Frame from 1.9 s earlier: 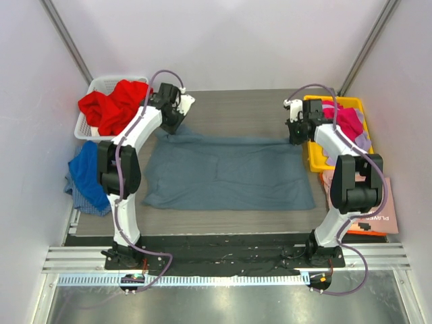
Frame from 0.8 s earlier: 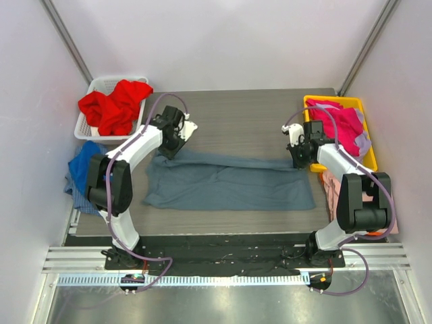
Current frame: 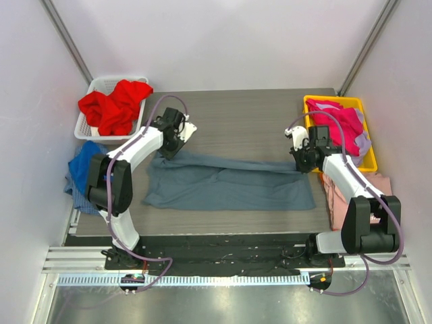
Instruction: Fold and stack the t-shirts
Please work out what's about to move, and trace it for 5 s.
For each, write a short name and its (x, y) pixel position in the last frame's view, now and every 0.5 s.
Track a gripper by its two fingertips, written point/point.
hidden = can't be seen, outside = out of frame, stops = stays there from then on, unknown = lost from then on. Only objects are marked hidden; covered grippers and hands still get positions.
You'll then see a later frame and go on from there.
robot's left gripper: (168, 158)/(168, 158) (168, 163)/(169, 164) (169, 165)/(169, 166) (169, 169)/(169, 169) (170, 169)/(170, 169) (169, 170)/(170, 171) (168, 173)/(169, 173) (168, 176)/(168, 176) (168, 176)/(169, 177) (167, 180)/(167, 180) (162, 180)/(167, 185)
robot's right gripper: (299, 168)/(299, 168) (298, 174)/(298, 174) (297, 174)/(297, 174) (299, 157)/(299, 157) (300, 146)/(300, 146) (299, 166)/(299, 166) (296, 177)/(304, 172) (298, 178)/(307, 172) (299, 179)/(311, 173) (294, 165)/(305, 159) (292, 165)/(303, 159)

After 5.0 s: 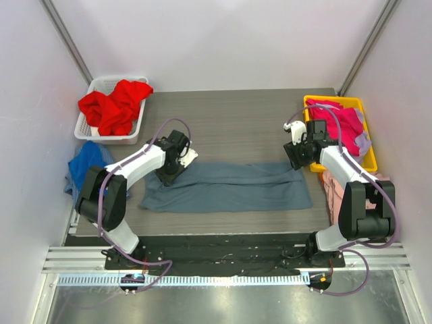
robot's left gripper: (163, 180)/(167, 185) (162, 172)/(171, 181) (180, 164)/(188, 174) (180, 165)/(187, 176) (177, 163)/(184, 172) (177, 168)/(182, 175) (179, 173)/(180, 174) (179, 169)/(179, 169) (176, 180)/(176, 180) (179, 196)/(179, 196) (176, 208)/(177, 210)
robot's right gripper: (292, 165)/(303, 159) (292, 164)/(303, 158) (292, 164)/(302, 159) (291, 171)/(302, 166) (292, 171)/(302, 166) (292, 171)/(302, 166) (292, 171)/(301, 166) (292, 172)/(301, 167) stops

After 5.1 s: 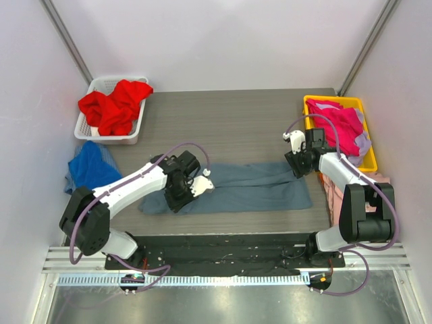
robot's left gripper: (176, 210)/(177, 211) (172, 182)/(180, 195) (167, 164)/(179, 179) (163, 162)/(176, 177) (163, 167)/(175, 181) (164, 168)/(175, 182) (162, 169)/(174, 183) (157, 167)/(170, 181) (153, 172)/(166, 186) stops
robot's right gripper: (295, 174)/(304, 169) (293, 169)/(307, 161) (290, 164)/(305, 156) (290, 169)/(304, 161) (291, 178)/(304, 170) (295, 182)/(309, 174) (296, 183)/(310, 175) (288, 177)/(301, 168) (283, 178)/(296, 168) stops

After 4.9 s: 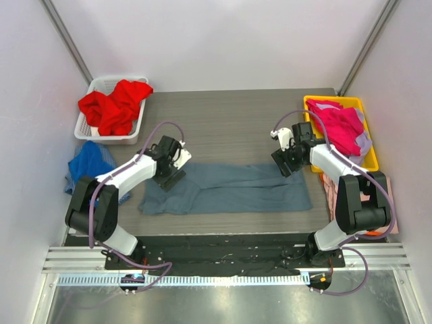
grey-blue t-shirt: (225, 188) (225, 188) (225, 176) (226, 168) (224, 164) (221, 167) (220, 165) (217, 160) stops
robot's left gripper: (152, 174)/(165, 188) (153, 173)/(165, 187) (157, 151)/(168, 165) (167, 118)/(178, 131) (171, 107)/(182, 121) (185, 101)/(195, 117) (201, 95)/(210, 111) (203, 92)/(213, 107) (190, 84)/(203, 100) (183, 179)/(192, 200) (183, 207)/(188, 227)
robot's right gripper: (283, 174)/(295, 165) (285, 184)/(297, 174) (284, 182)/(296, 173) (272, 183)/(282, 172) (254, 193)/(261, 179) (238, 206)/(242, 191) (225, 208)/(227, 192) (217, 202)/(219, 186) (219, 190)/(226, 168) (248, 213)/(253, 194) (247, 217)/(252, 198)

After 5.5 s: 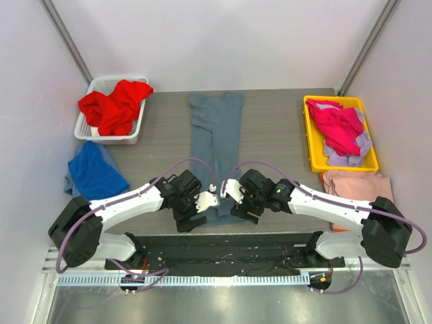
grey-blue t-shirt: (217, 159) (217, 159) (216, 159) (214, 160) (213, 160) (213, 160) (213, 160) (213, 160) (212, 156) (212, 152) (212, 147)
robot's left gripper: (186, 211)/(190, 231) (194, 208)/(199, 225) (193, 208)/(197, 222) (185, 209)/(189, 222) (185, 210)/(188, 223) (189, 209)/(193, 222) (189, 210)/(192, 222) (190, 211)/(192, 218) (191, 217)/(191, 218) (190, 208)/(190, 208) (193, 181)/(193, 181)
robot's right gripper: (245, 218)/(249, 200) (245, 219)/(249, 203) (244, 220)/(248, 204) (243, 224)/(246, 209) (239, 225)/(241, 209) (237, 226)/(239, 210) (234, 231)/(234, 215) (231, 224)/(231, 215) (233, 219)/(233, 219) (233, 208)/(233, 208) (237, 183)/(237, 183)

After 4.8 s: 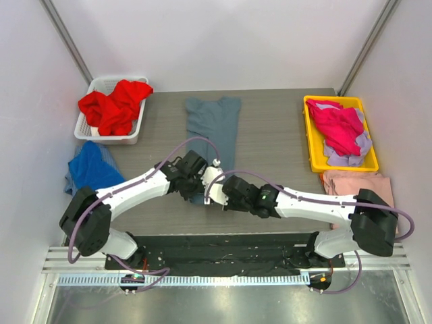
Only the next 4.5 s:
grey-blue t-shirt: (212, 151) (212, 146) (212, 143) (211, 141) stops
robot's left gripper: (191, 192)/(191, 192) (195, 172)/(195, 173) (193, 162)/(193, 162) (192, 154)/(193, 154) (190, 148)/(191, 150) (187, 135)/(192, 140) (177, 121)/(183, 126) (180, 127)/(187, 133) (180, 153)/(188, 161) (193, 141)/(200, 148)
robot's right gripper: (236, 198)/(236, 198) (236, 172)/(236, 172) (233, 161)/(233, 161) (233, 153)/(233, 153) (231, 148)/(231, 147) (229, 146)/(233, 137) (228, 139)/(233, 130) (224, 140)/(231, 128) (242, 174)/(250, 159) (239, 169)/(247, 155)

